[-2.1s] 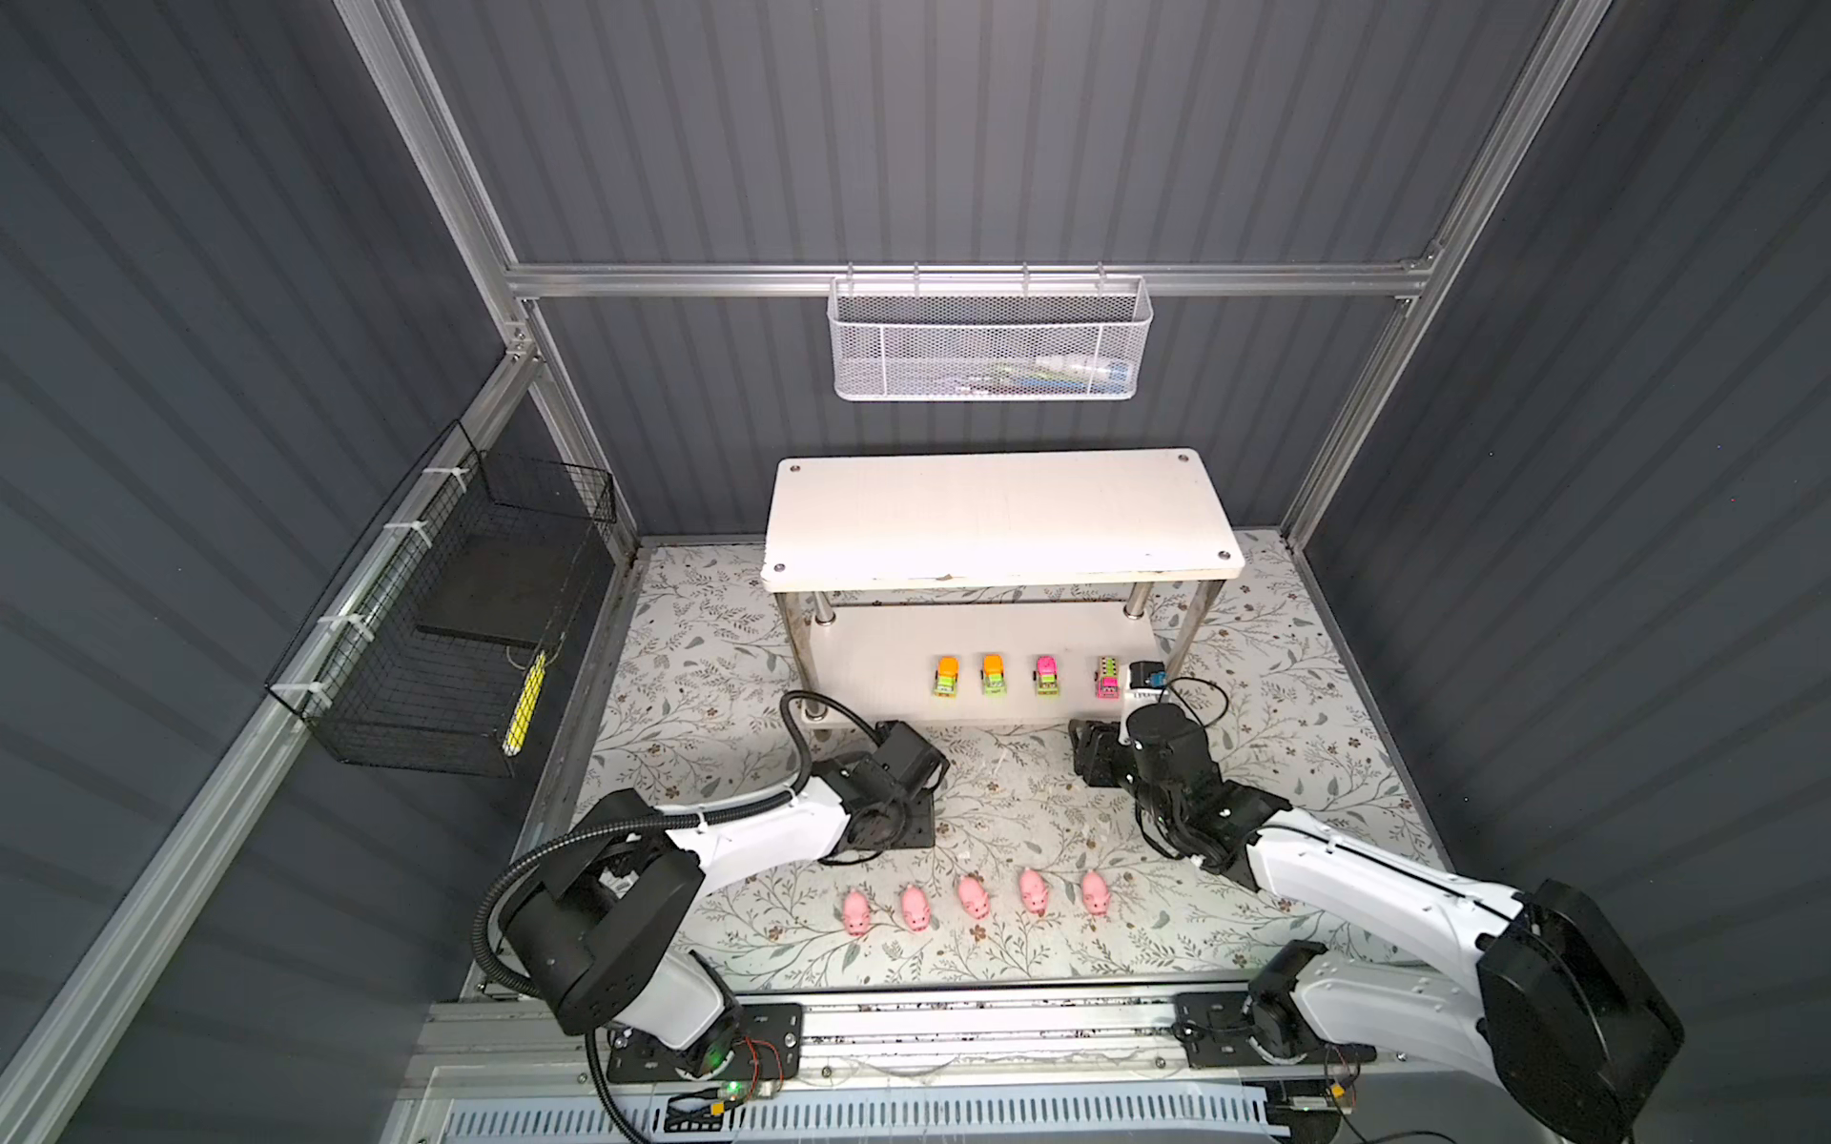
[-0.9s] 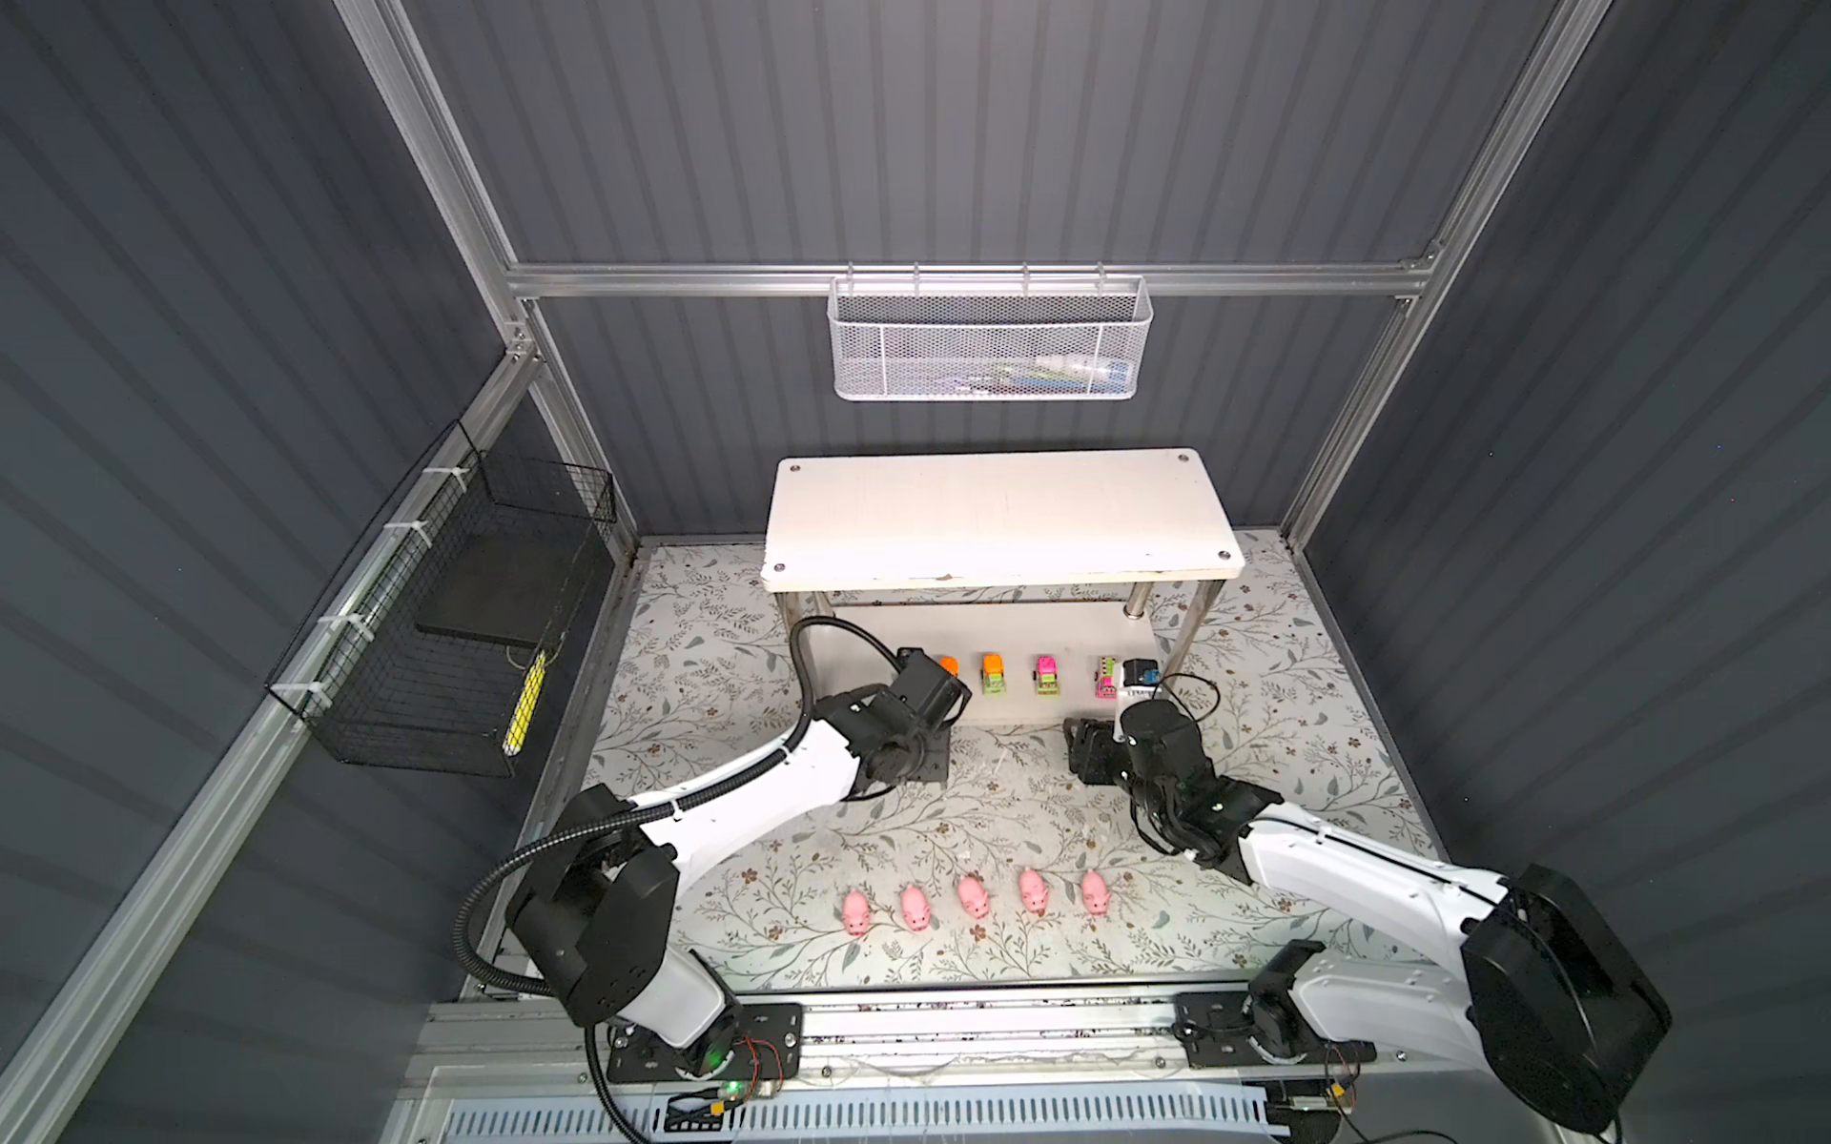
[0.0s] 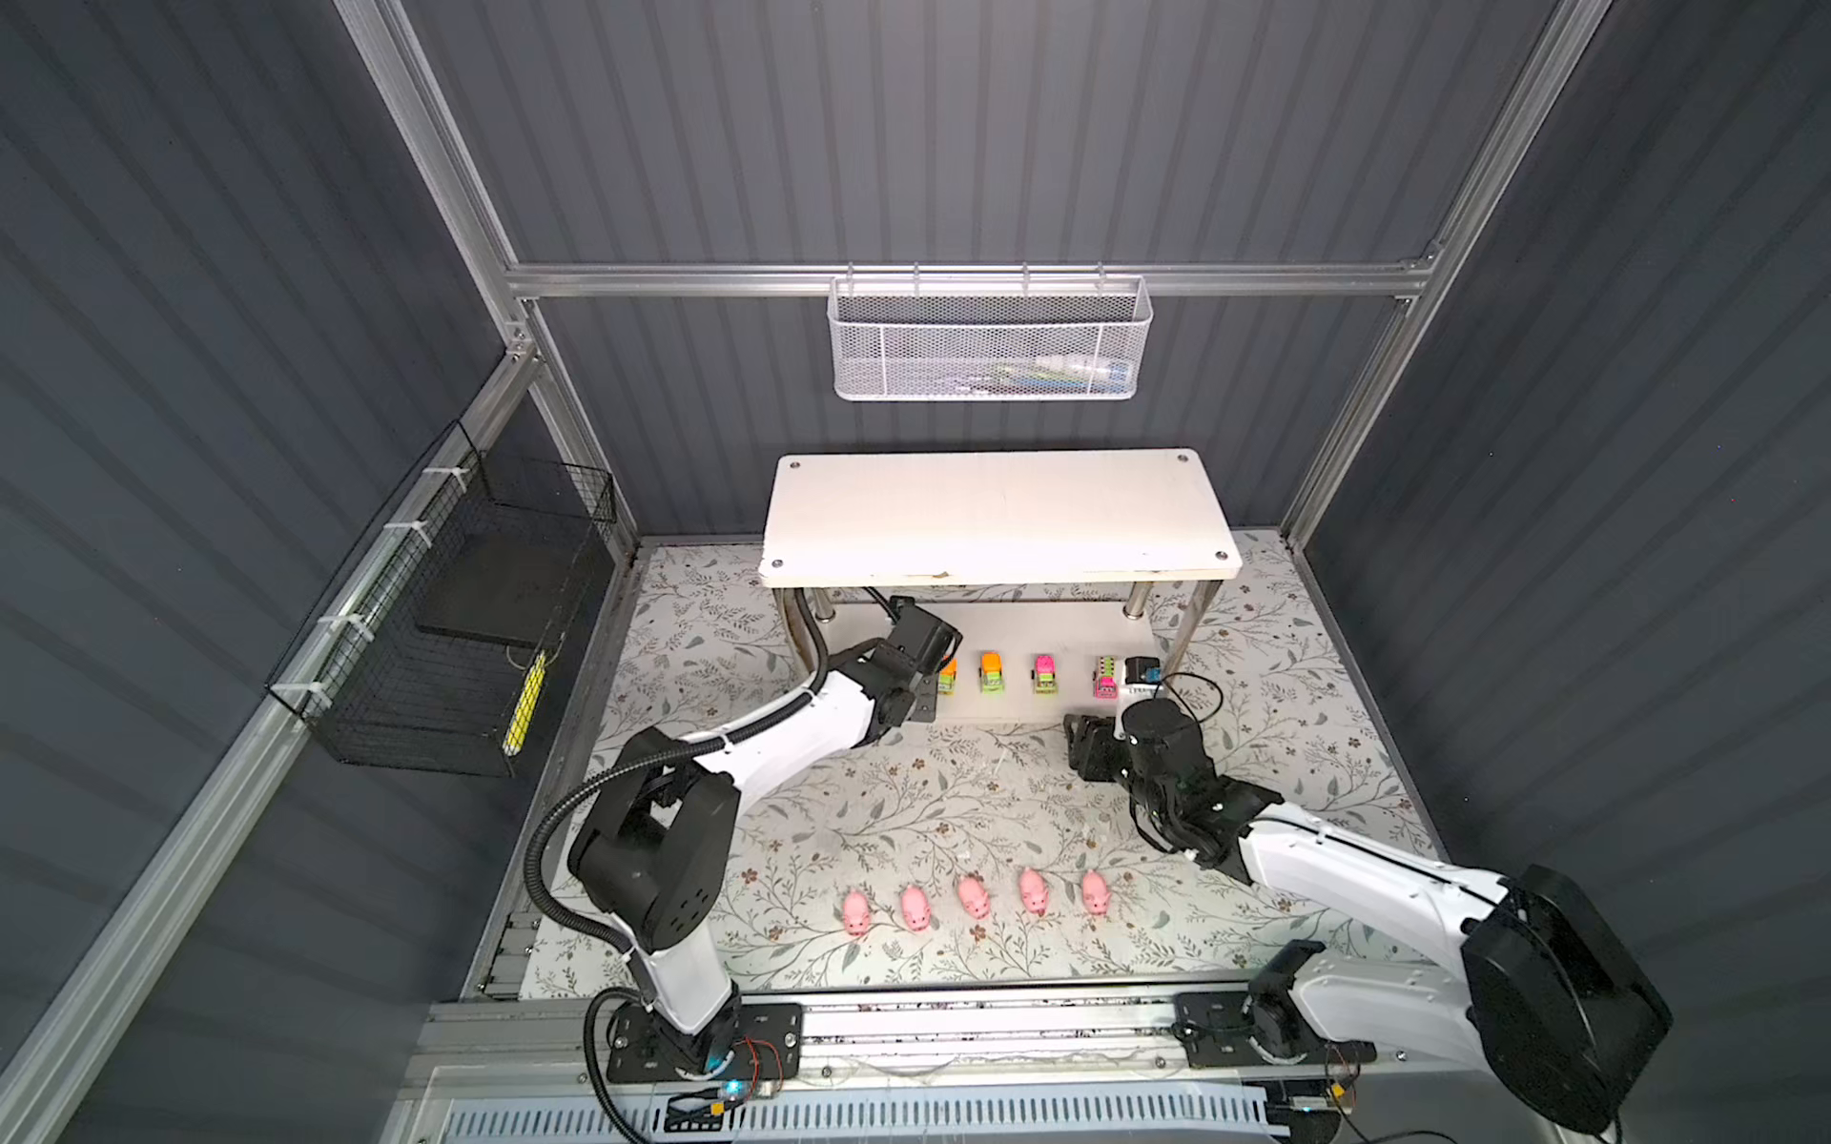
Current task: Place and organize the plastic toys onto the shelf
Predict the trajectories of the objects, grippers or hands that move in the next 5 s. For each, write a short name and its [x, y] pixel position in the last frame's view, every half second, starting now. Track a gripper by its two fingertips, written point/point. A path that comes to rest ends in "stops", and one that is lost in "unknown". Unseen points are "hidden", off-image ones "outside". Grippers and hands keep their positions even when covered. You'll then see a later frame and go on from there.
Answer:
robot's left gripper: [888, 686]/[907, 687] [879, 674]/[898, 675] [873, 673]/[895, 674] [868, 671]/[900, 672] [875, 668]/[916, 669] [900, 677]/[942, 678] [915, 699]/[959, 701] [859, 692]/[926, 693] [860, 677]/[928, 681] stops
robot's right gripper: [1065, 719]/[1104, 721] [1065, 718]/[1103, 720] [1066, 717]/[1104, 720] [1064, 717]/[1102, 719] [1062, 721]/[1100, 723] [1060, 723]/[1098, 725] [1067, 732]/[1106, 734] [1066, 811]/[1113, 808] [1067, 865]/[1117, 862] [1073, 889]/[1112, 885] [1090, 885]/[1114, 883]

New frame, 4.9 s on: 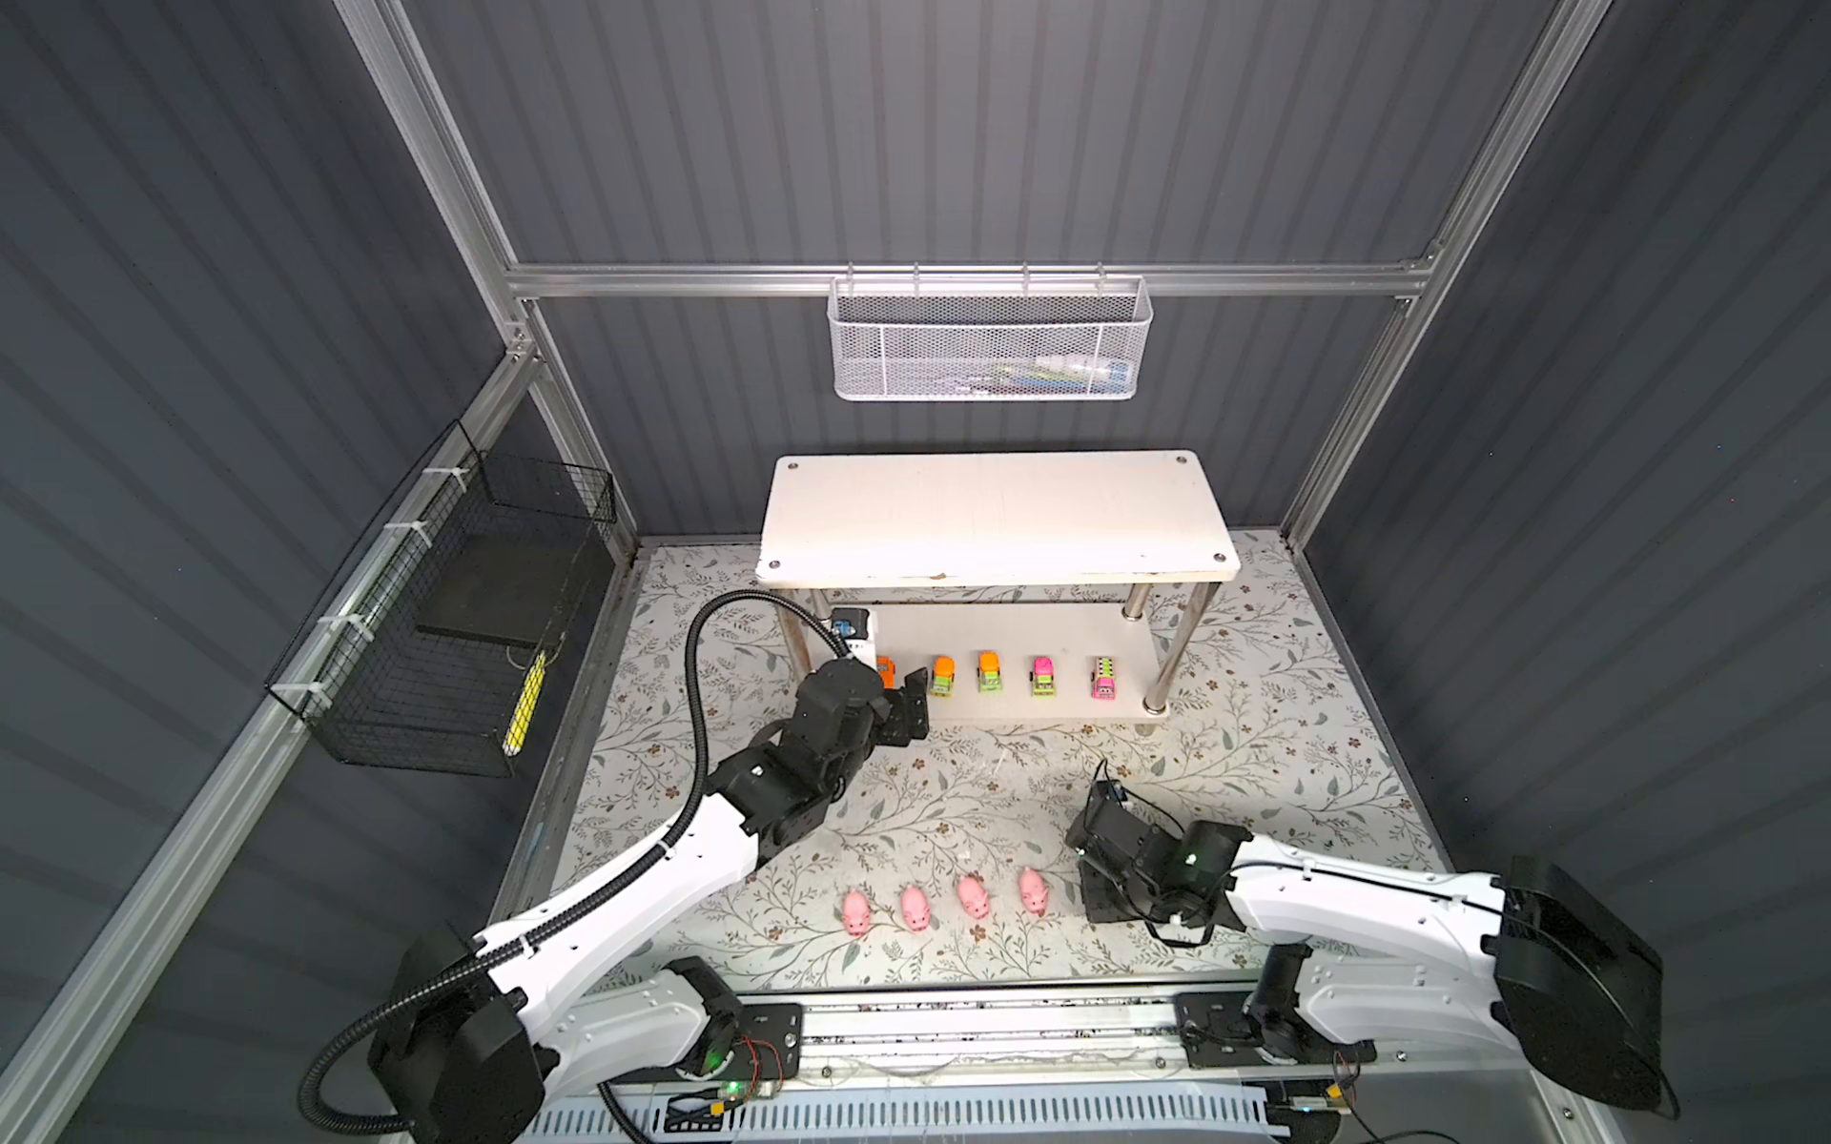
robot's right gripper: [1086, 890]/[1110, 888] [1104, 786]/[1128, 785] [1165, 620]/[1196, 619] [1176, 517]/[1208, 514] [1146, 499]/[1178, 496] [1138, 503]/[1179, 500] [1155, 481]/[1215, 477] [1140, 703]/[1191, 674] [1052, 838]/[1098, 817] [1017, 881]/[1062, 857] [1007, 897]/[1044, 874]

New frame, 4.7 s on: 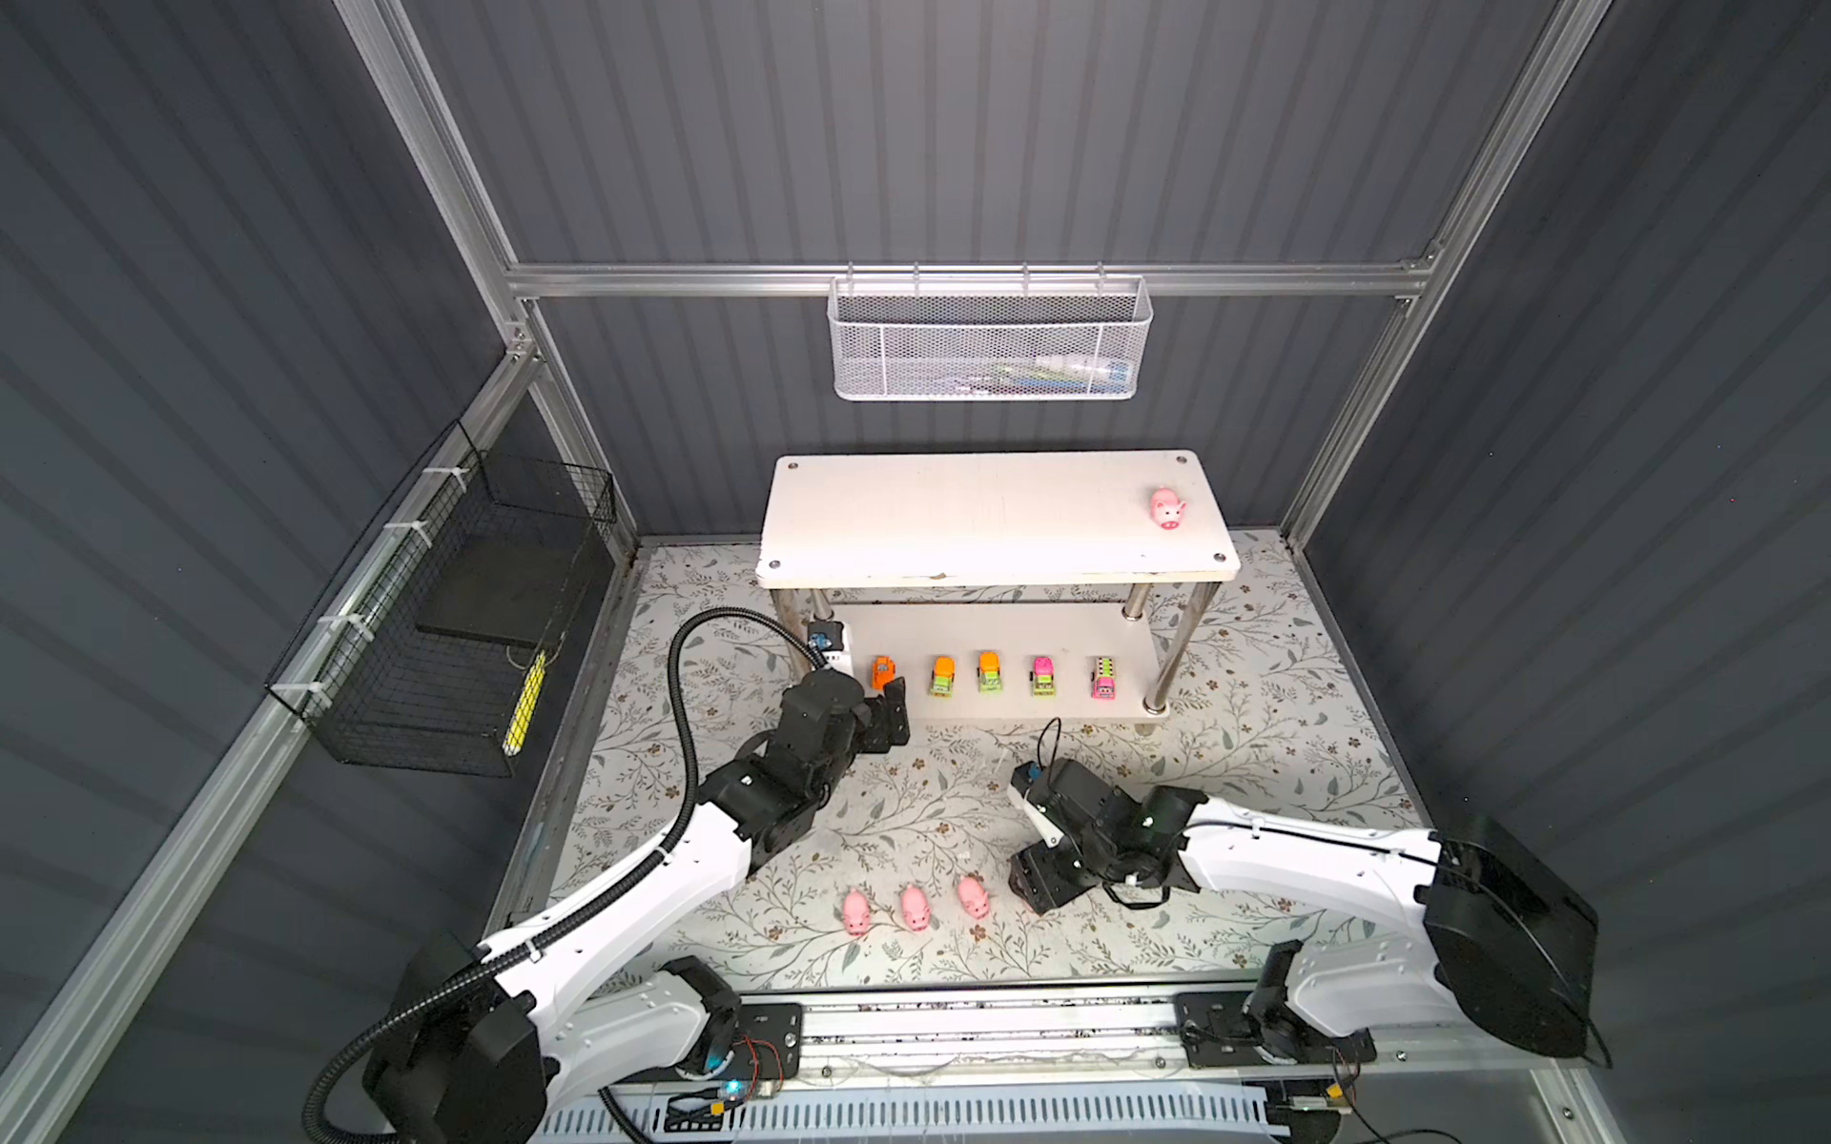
robot's right gripper: [1012, 887]/[1053, 864] [1009, 902]/[1041, 880] [1018, 901]/[1038, 887] [1027, 833]/[1050, 819] [1082, 671]/[1113, 656] [1081, 535]/[1114, 525] [1095, 510]/[1129, 503] [1087, 514]/[1120, 508] [1076, 505]/[1122, 497] [1103, 516]/[1161, 498] [1051, 720]/[1095, 689]

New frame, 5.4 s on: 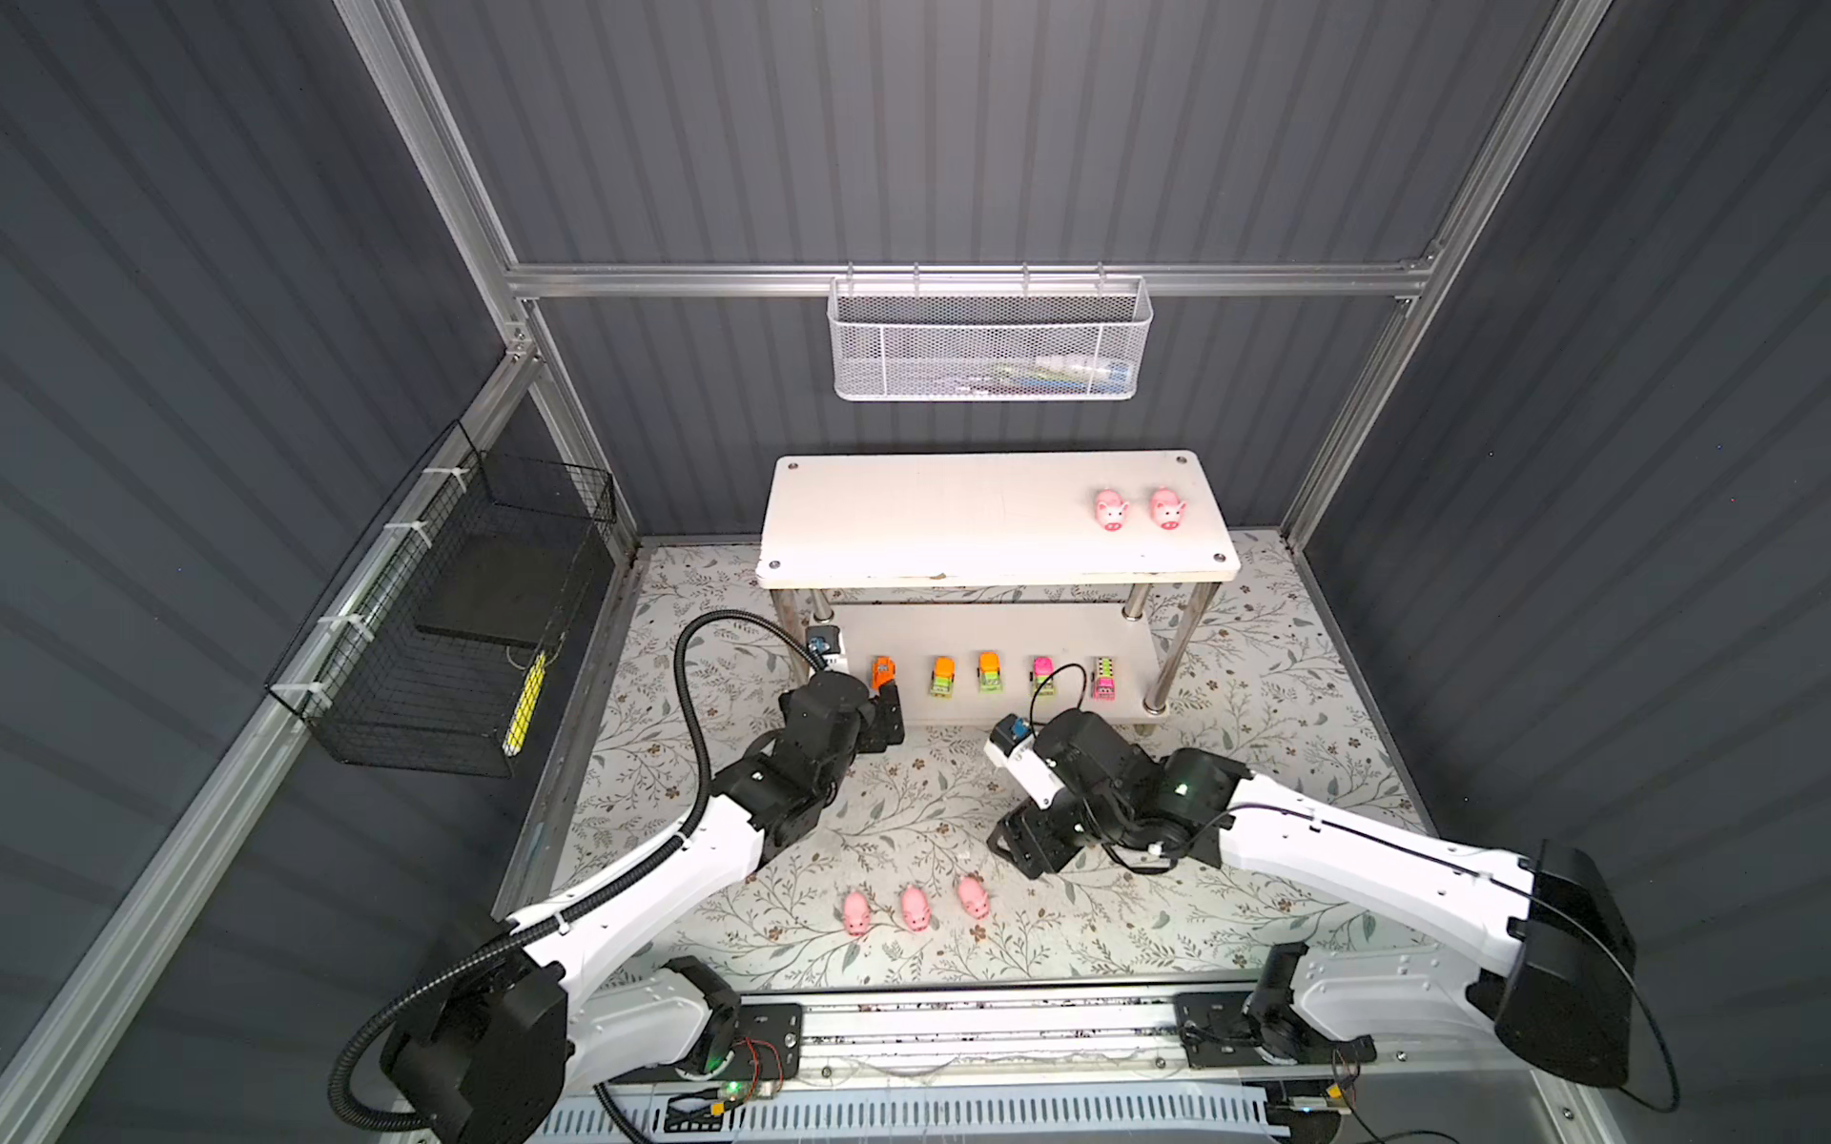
pink toy pig: [973, 895] [973, 895] [973, 895] hidden hidden hidden [1027, 632] hidden hidden hidden hidden
robot's left gripper: [825, 688]/[892, 684] [810, 698]/[878, 693] [807, 703]/[876, 698] [808, 705]/[877, 700] [806, 705]/[875, 700] [805, 706]/[873, 701] [803, 707]/[872, 701] [805, 713]/[874, 709] [814, 721]/[880, 718] stops
robot's right gripper: [991, 845]/[1029, 811] [965, 889]/[995, 851] [963, 915]/[985, 875] [960, 916]/[978, 884] [966, 913]/[978, 890] [971, 891]/[980, 875] [1006, 739]/[1021, 721] [1018, 533]/[1039, 522] [1014, 521]/[1034, 514] [1006, 522]/[1029, 514] [996, 524]/[1029, 513]

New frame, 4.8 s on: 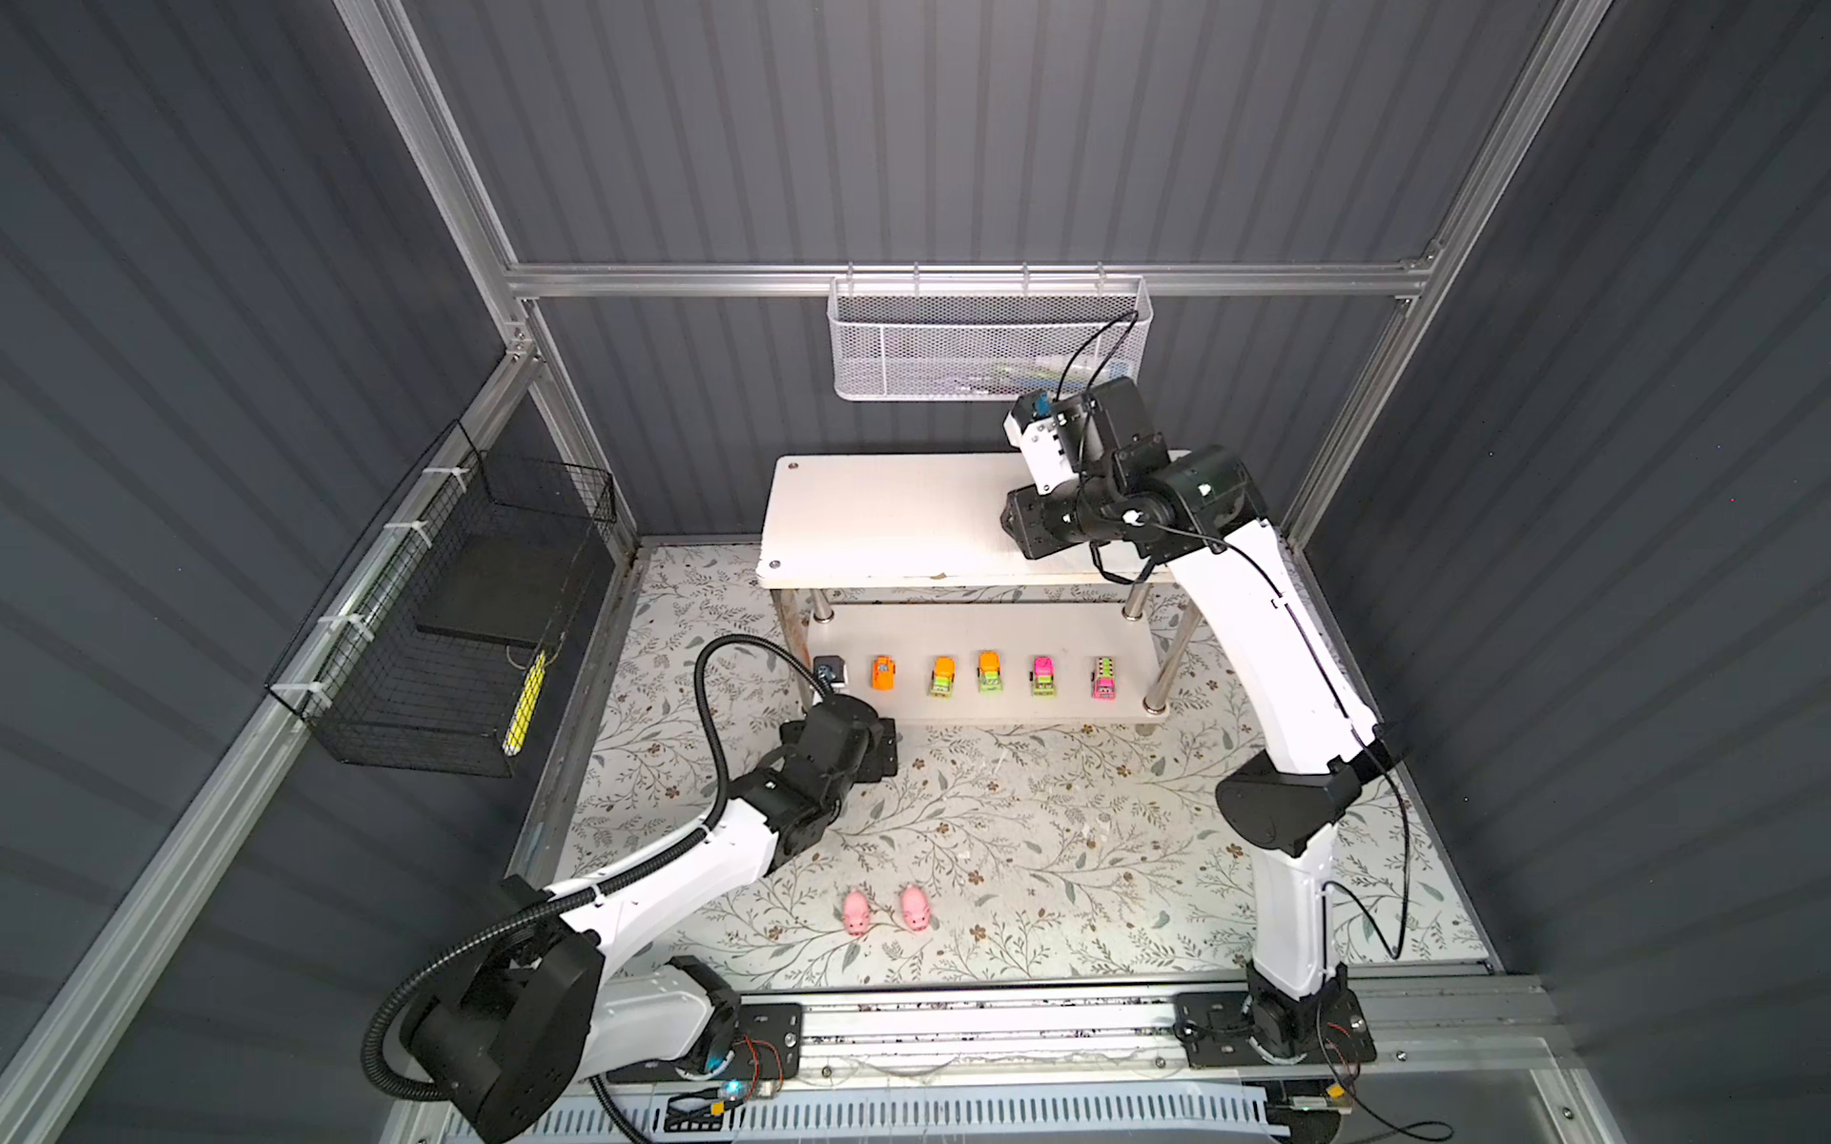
robot's left gripper: [819, 725]/[885, 724] [819, 726]/[885, 724] [819, 726]/[885, 724] [819, 726]/[885, 724] [818, 726]/[885, 724] [827, 752]/[890, 750] [818, 851]/[880, 843] [818, 917]/[877, 914] [821, 918]/[874, 913] [841, 914]/[870, 912] [853, 884]/[877, 882]
robot's right gripper: [1000, 524]/[1027, 515] [993, 521]/[1030, 509] [992, 525]/[1030, 513] [985, 529]/[1023, 516] [1021, 508]/[1065, 492] [1064, 660]/[1100, 629] [1037, 814]/[1064, 789] [1002, 826]/[1028, 804] stops

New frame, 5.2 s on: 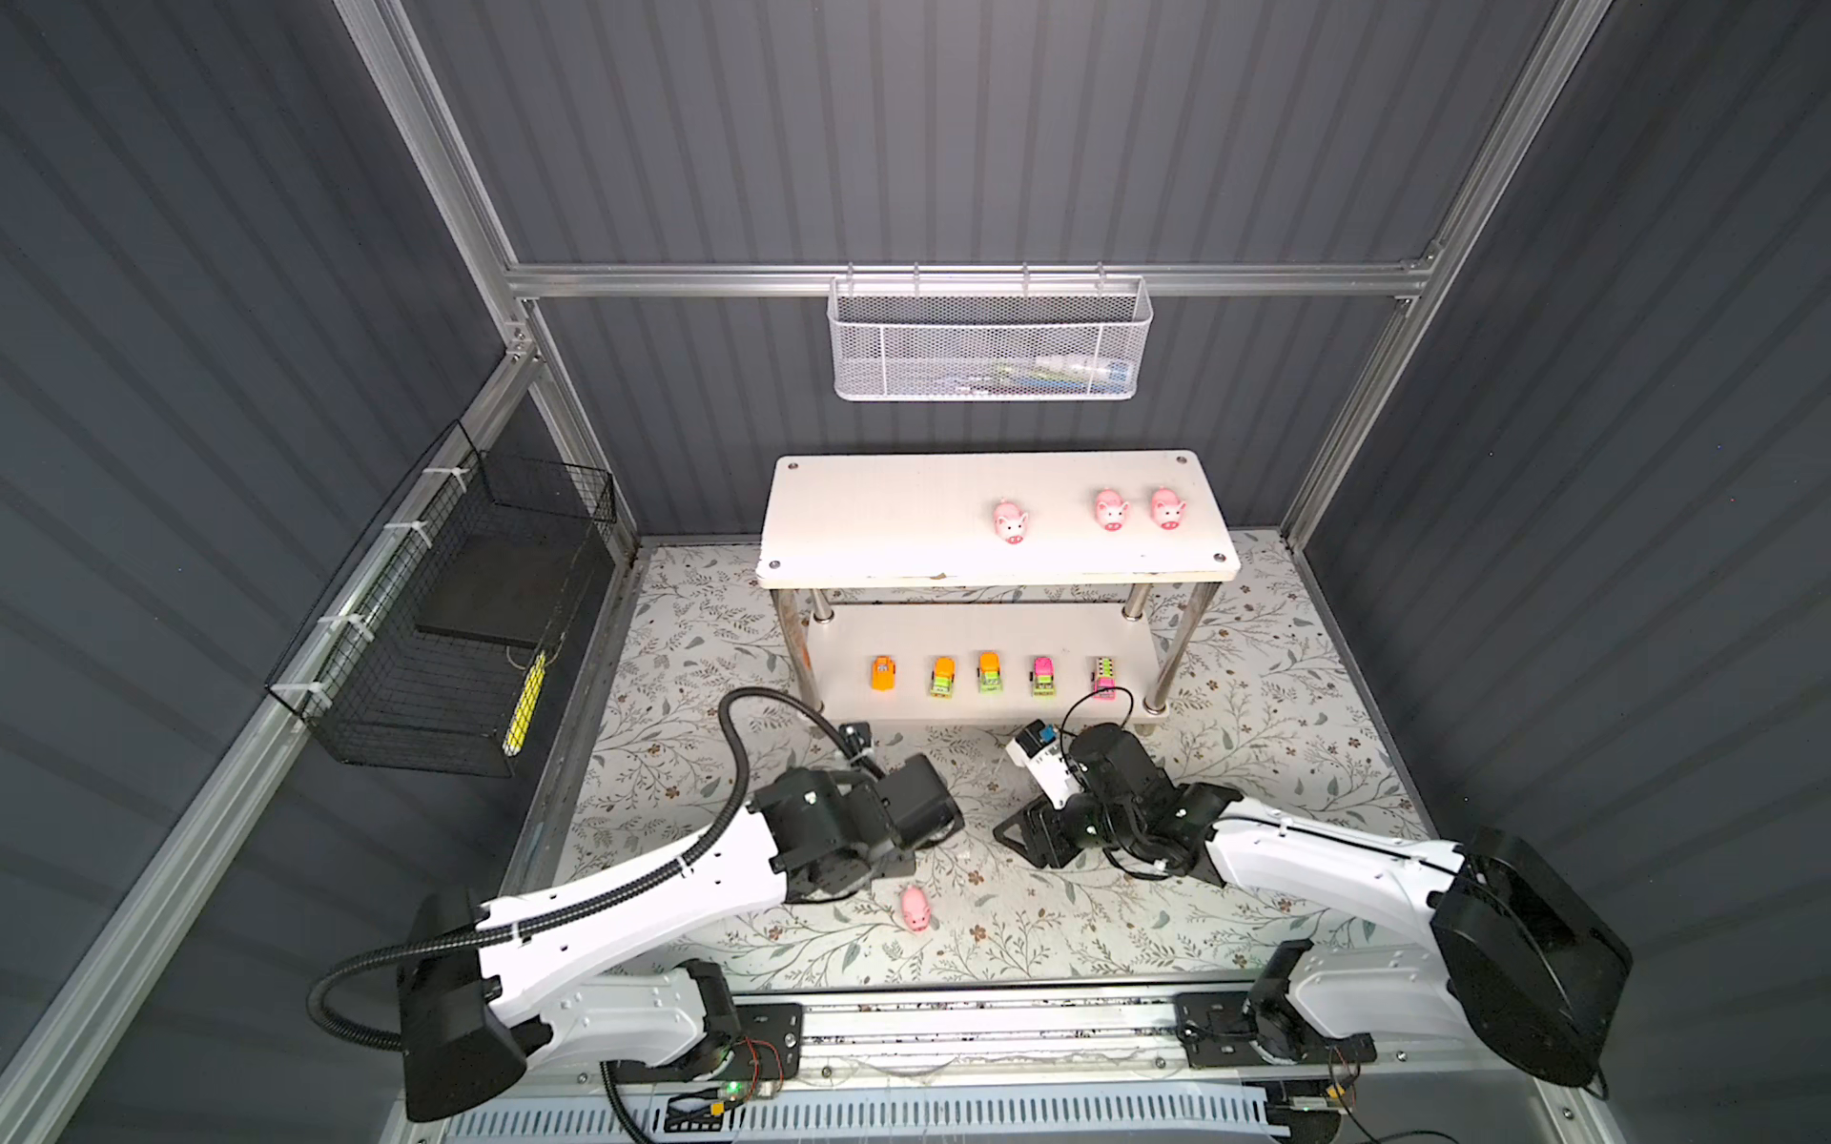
robot's left gripper: [859, 839]/[885, 836] [889, 655]/[921, 657] [889, 553]/[920, 556] [929, 512]/[960, 516] [920, 503]/[950, 506] [918, 508]/[950, 512] [884, 474]/[950, 479] [819, 533]/[888, 535] [795, 719]/[857, 714] [857, 842]/[917, 843] [886, 902]/[942, 904]
robot's right gripper: [995, 835]/[1020, 817] [992, 832]/[1016, 814] [988, 825]/[1012, 806] [989, 828]/[1014, 809] [986, 827]/[1011, 808] [986, 827]/[1011, 808] [985, 826]/[1010, 807] [991, 824]/[1016, 805] [995, 804]/[1024, 787] stops

